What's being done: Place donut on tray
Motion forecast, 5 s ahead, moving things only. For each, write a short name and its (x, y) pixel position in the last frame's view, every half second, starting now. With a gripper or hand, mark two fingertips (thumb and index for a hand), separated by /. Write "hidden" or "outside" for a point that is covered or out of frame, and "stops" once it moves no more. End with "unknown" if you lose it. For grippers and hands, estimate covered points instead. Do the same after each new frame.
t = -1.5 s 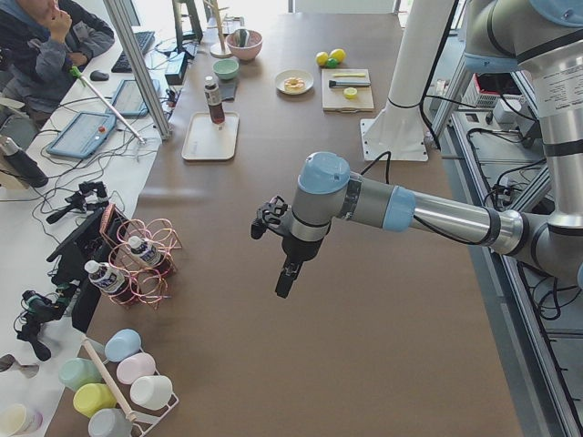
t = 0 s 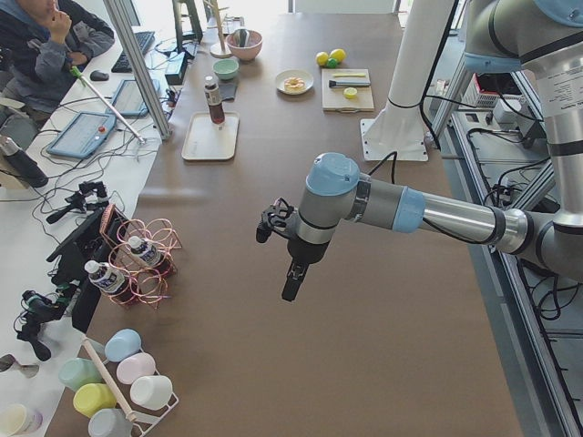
round white plate: (294, 82) (294, 82) (294, 82) (294, 82) (294, 82) (294, 82) (294, 82) (294, 82) (291, 81) (281, 80) (271, 78)
golden glazed donut: (294, 85) (294, 85) (294, 85) (294, 85) (294, 85) (294, 85) (294, 85) (294, 85) (291, 84) (283, 82) (275, 79)
hand on the left: (56, 10)/(60, 9) (63, 30)/(67, 30) (69, 49)/(74, 51) (73, 63)/(79, 66) (71, 60)/(77, 63) (69, 58)/(75, 60) (68, 56)/(73, 59) stops
hand on the right: (49, 12)/(53, 4) (55, 28)/(55, 24) (61, 44)/(57, 44) (65, 55)/(59, 59) (66, 54)/(60, 57) stops
robot's left gripper: (287, 299)/(298, 270) (290, 300)/(301, 271) (291, 302)/(303, 273) (293, 304)/(304, 275) (293, 306)/(305, 277) (293, 308)/(304, 279) (288, 310)/(300, 281) (287, 309)/(299, 280) (283, 306)/(296, 277) (280, 301)/(292, 272) (265, 255)/(276, 228)
robot's right gripper: outside outside outside (305, 4)/outside (296, 28)/(298, 23) (286, 57)/(289, 51) (287, 69)/(289, 62) (289, 76)/(291, 72) (292, 75)/(292, 75) (289, 71)/(289, 70) (278, 72)/(278, 72)

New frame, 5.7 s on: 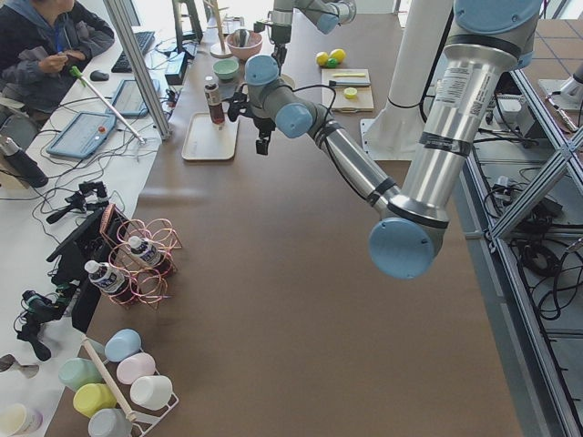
round white plate: hidden hidden (271, 93) (279, 91) (281, 91) (281, 91) (281, 91) (278, 96) (275, 100) (265, 107) (236, 116)
robot's left gripper: (261, 161)/(269, 139) (285, 127)/(289, 106) (287, 120)/(288, 100) (285, 119)/(287, 99) (286, 117)/(287, 100) (290, 114)/(291, 99) (291, 108)/(291, 106) (291, 107)/(291, 106) (288, 110)/(288, 109) (280, 121)/(280, 120) (251, 128)/(251, 128)
robot's right gripper: (277, 78)/(277, 78) (279, 79)/(279, 78) (282, 79)/(282, 79) (289, 76)/(289, 76) (290, 76)/(290, 76) (289, 77)/(289, 77) (289, 77)/(290, 77) (289, 76)/(291, 74) (284, 71)/(290, 67) (277, 66)/(284, 61) (278, 55)/(283, 49)

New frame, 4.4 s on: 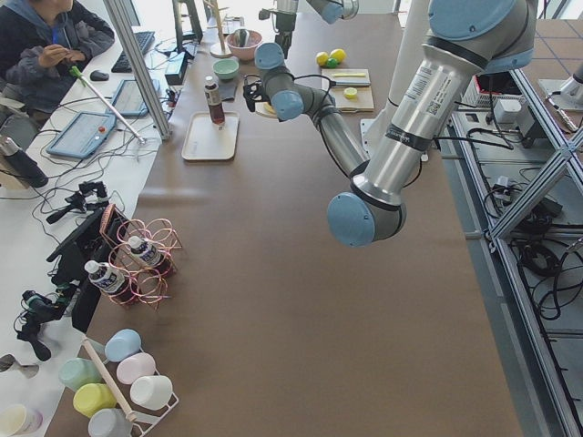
round white plate: (273, 104) (244, 113) (217, 123) (211, 134) (209, 136) (207, 135) (207, 136) (207, 138) hidden hidden hidden
golden glazed donut: (276, 106) hidden hidden (218, 137) (217, 137) (215, 137) (214, 137) (213, 137) hidden hidden hidden
hand on the left: (63, 47)/(69, 52) (61, 48)/(68, 52) (60, 48)/(66, 53) (59, 50)/(66, 53) (60, 51)/(66, 54) (62, 52)/(69, 57) (59, 54)/(66, 59) (56, 57)/(62, 61) (56, 60)/(62, 64) (59, 64)/(66, 67) (62, 69)/(69, 70)
robot's left gripper: (283, 118)/(283, 117) (260, 126)/(260, 125) (232, 136)/(232, 135) (222, 146)/(222, 146) (224, 150)/(223, 149) (221, 148)/(221, 147) (221, 148)/(221, 148) (221, 150)/(214, 140) (219, 141)/(210, 125) (220, 156)/(218, 134) (205, 207)/(217, 181)
robot's right gripper: (279, 67)/(286, 63) (276, 60)/(282, 54) (283, 44)/(287, 37) (290, 36)/(291, 28) (294, 25)/(294, 17) (296, 21)/(296, 13) (297, 21)/(296, 13) (296, 21)/(296, 13) (295, 22)/(295, 14) (292, 17)/(291, 8) (291, 6)/outside

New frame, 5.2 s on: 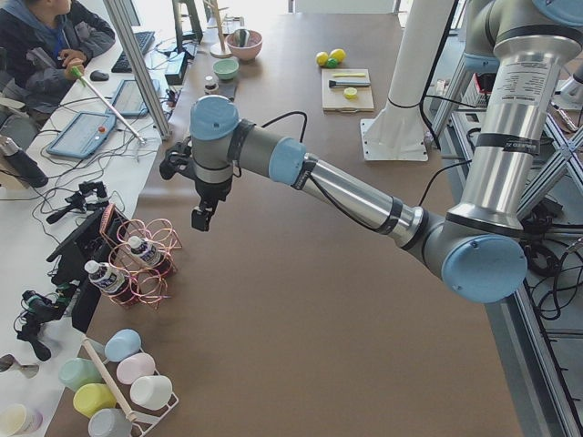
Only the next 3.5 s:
hand on the left: (63, 70)/(70, 71) (63, 70)/(71, 71) (64, 69)/(71, 70) (64, 69)/(71, 70) (64, 69)/(71, 70) (64, 66)/(71, 68) (64, 58)/(70, 61) (65, 54)/(70, 57)
robot's left gripper: (206, 233)/(222, 206) (245, 297)/(263, 267) (262, 314)/(278, 282) (262, 309)/(277, 279) (261, 307)/(277, 277) (260, 305)/(276, 276) (259, 305)/(276, 276) (267, 313)/(284, 284)

